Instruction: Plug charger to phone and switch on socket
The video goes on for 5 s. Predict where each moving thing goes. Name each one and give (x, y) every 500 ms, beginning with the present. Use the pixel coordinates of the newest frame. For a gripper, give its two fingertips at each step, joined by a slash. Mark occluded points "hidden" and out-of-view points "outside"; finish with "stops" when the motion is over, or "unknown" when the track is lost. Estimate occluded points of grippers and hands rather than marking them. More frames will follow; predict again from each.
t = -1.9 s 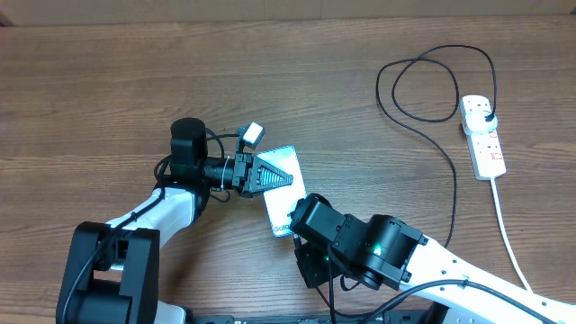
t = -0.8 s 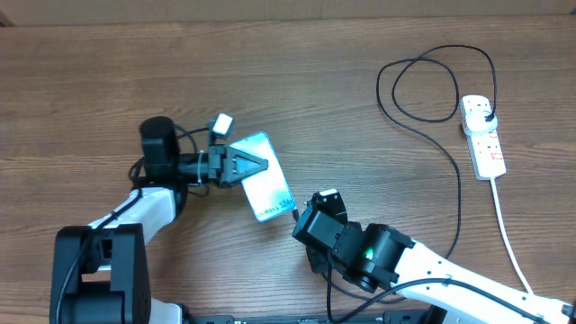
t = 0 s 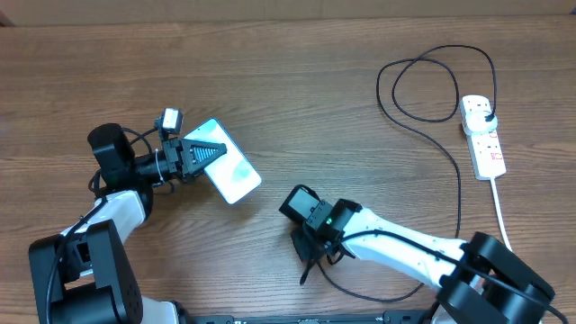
Galaxy smartphone with blue screen: (223, 161) (223, 161) (223, 161) (243, 167) (255, 172) stops
black charger cable plug: (296, 231) (292, 224) (295, 226) (272, 236) (278, 224) stops
robot's left gripper: (225, 149)/(225, 149) (225, 149)/(225, 149) (225, 149)/(225, 149) (247, 156)/(247, 156) (265, 163)/(265, 163) stops
robot's right gripper: (300, 247)/(317, 239) (298, 240)/(306, 237) (308, 242)/(308, 242) (288, 267)/(288, 267) (289, 260)/(289, 260) (297, 256)/(298, 256) stops

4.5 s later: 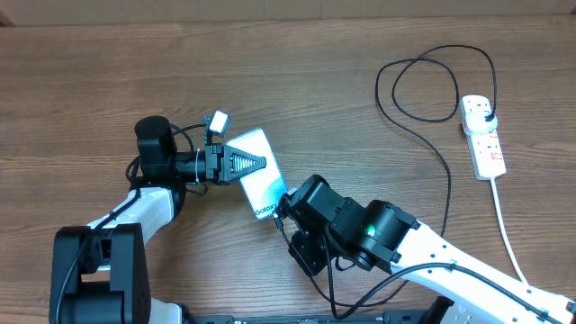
robot's right gripper: (294, 251)/(294, 251) (295, 252)/(295, 252) (297, 251)/(297, 251) (295, 250)/(295, 250) (295, 252)/(295, 252) (296, 253)/(296, 253) (300, 247)/(300, 247) (301, 248)/(301, 248) (290, 239)/(291, 239) (282, 244)/(293, 235) (285, 232)/(293, 227)

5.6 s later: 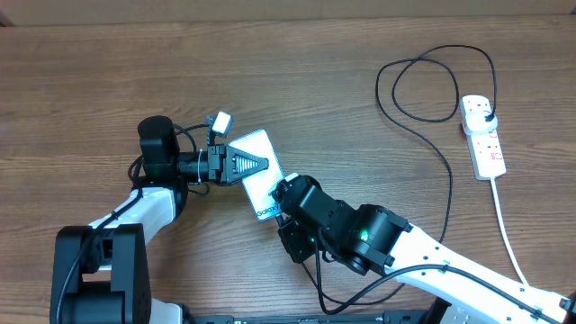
Galaxy smartphone with blue screen: (261, 176) (259, 173) (275, 172) (323, 155) (293, 171) (273, 192) (275, 188) (276, 184) stops
black charger cable plug: (280, 221) (278, 219) (292, 219) (338, 200) (299, 216) (273, 232) (273, 229) (275, 223) stops
robot's left gripper: (268, 164)/(268, 164) (267, 162)/(267, 162) (280, 167)/(280, 167) (337, 137)/(337, 137) (282, 163)/(282, 163) (283, 183)/(284, 183) (280, 181)/(284, 180) (276, 175)/(285, 172) (272, 174)/(283, 170) (267, 174)/(280, 170) (262, 174)/(275, 171)
robot's right gripper: (283, 233)/(289, 229) (282, 228)/(282, 227) (278, 221)/(295, 209) (392, 225)/(439, 205) (393, 227)/(441, 208) (394, 230)/(445, 216) stops

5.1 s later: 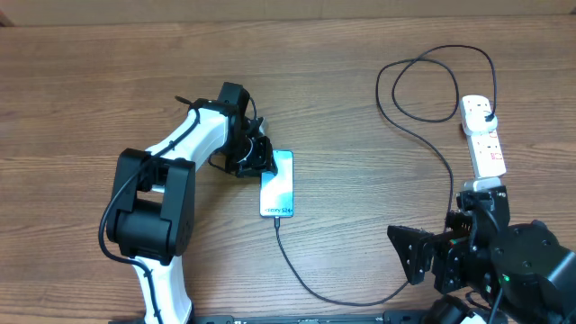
robot's left gripper: (261, 174)/(274, 171) (258, 174)/(272, 171) (230, 190)/(269, 185) (228, 176)/(278, 185) (171, 219)/(224, 214) (163, 217)/(217, 210) (119, 234)/(171, 213) (99, 250)/(148, 224) (95, 253)/(143, 224) stops
robot's right gripper: (393, 230)/(445, 216) (393, 230)/(445, 216) (399, 211)/(455, 201) (421, 182)/(477, 198) (480, 158)/(494, 169) (504, 140)/(504, 140) (504, 141)/(504, 141) (507, 135)/(507, 135) (500, 135)/(500, 135) stops

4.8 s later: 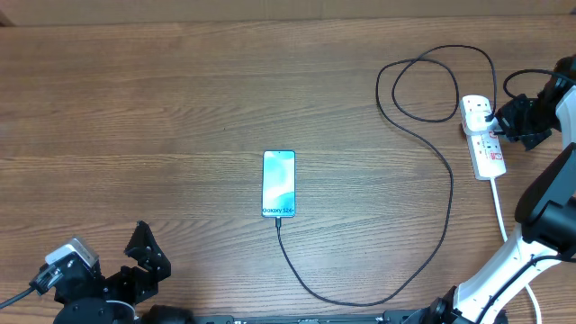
robot's left gripper: (95, 253)/(143, 224) (95, 253)/(143, 224) (95, 253)/(143, 224) (95, 253)/(143, 224) (95, 253)/(143, 224) (95, 253)/(143, 224) (95, 253)/(143, 224) (75, 281)/(119, 249) (72, 290)/(116, 259) (85, 301)/(129, 270) (81, 307)/(123, 271)
robot's right gripper: (497, 131)/(498, 131) (498, 131)/(498, 131) (495, 134)/(495, 134) (490, 136)/(490, 136) (500, 128)/(500, 128) (493, 133)/(493, 133) (489, 140)/(489, 140) (519, 105)/(519, 105) outside outside outside

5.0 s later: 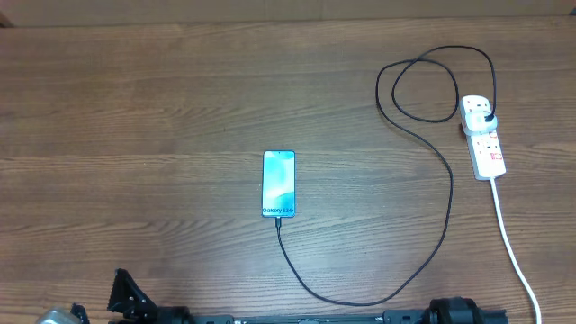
robot's left gripper: (81, 307)/(123, 271) (75, 275)/(116, 244) (139, 185)/(187, 181) (157, 190)/(203, 189) stops
robot's right gripper: outside outside outside outside outside (533, 252)/outside (424, 174)/(468, 174) (414, 179)/(456, 181) stops

